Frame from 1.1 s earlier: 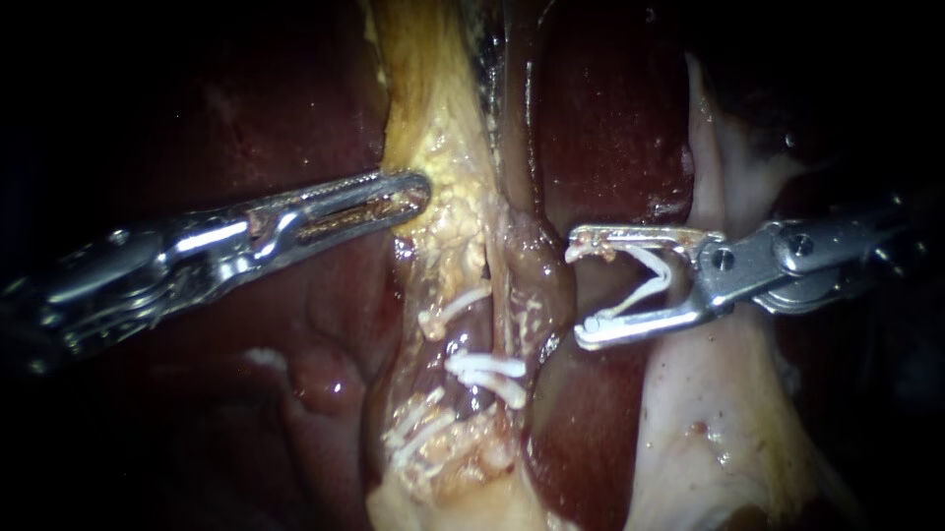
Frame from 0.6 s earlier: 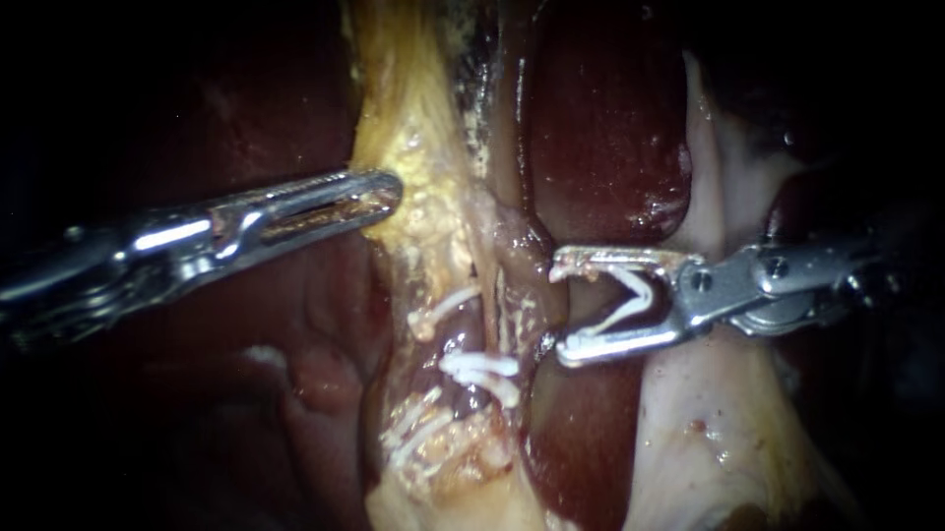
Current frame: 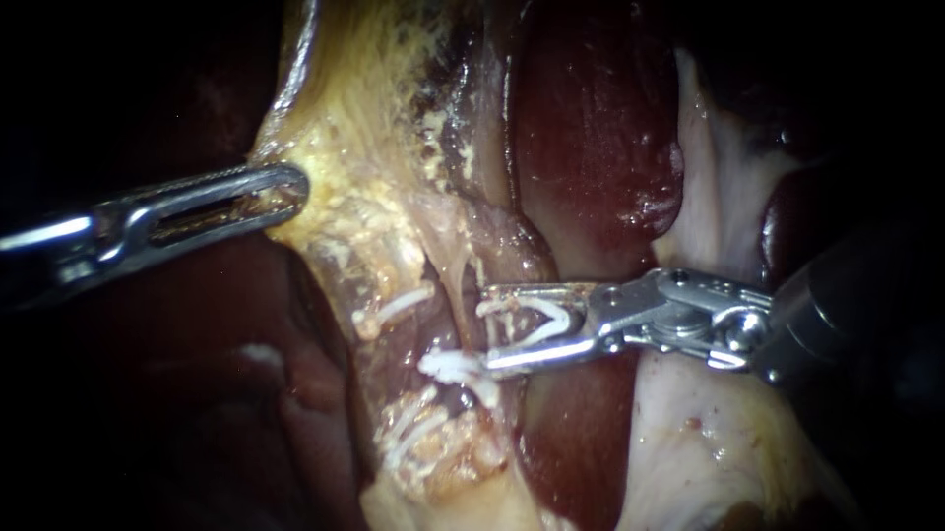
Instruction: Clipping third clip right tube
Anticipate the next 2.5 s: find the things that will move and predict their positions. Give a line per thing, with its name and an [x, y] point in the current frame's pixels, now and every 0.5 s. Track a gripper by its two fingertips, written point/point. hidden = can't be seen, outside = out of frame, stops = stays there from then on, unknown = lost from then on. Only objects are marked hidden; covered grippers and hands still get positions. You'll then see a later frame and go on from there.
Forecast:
white surgical clip: [527, 324] [495, 330] [462, 336] [443, 325] [449, 298] [450, 298]
right gripper: [480, 296]/[481, 366] [443, 304]/[449, 369] [406, 311]/[417, 371] [384, 305]/[397, 356] [394, 287]/[402, 318] [402, 296]/[403, 307]

